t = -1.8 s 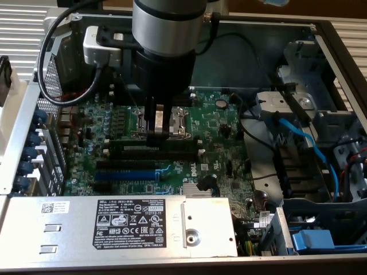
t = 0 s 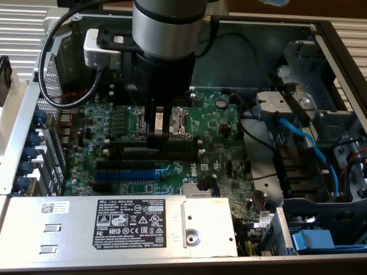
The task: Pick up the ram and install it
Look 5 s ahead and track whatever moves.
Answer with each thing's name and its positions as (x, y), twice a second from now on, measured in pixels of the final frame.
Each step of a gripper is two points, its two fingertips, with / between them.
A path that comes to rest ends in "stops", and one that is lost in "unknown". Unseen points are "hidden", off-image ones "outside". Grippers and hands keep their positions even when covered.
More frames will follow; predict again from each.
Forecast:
gripper: (153, 150)/(153, 151) (153, 150)/(153, 151) (153, 150)/(153, 151) (153, 150)/(153, 151) (153, 147)/(153, 155) (153, 147)/(153, 155) (153, 146)/(153, 154) (153, 142)/(153, 151) stops

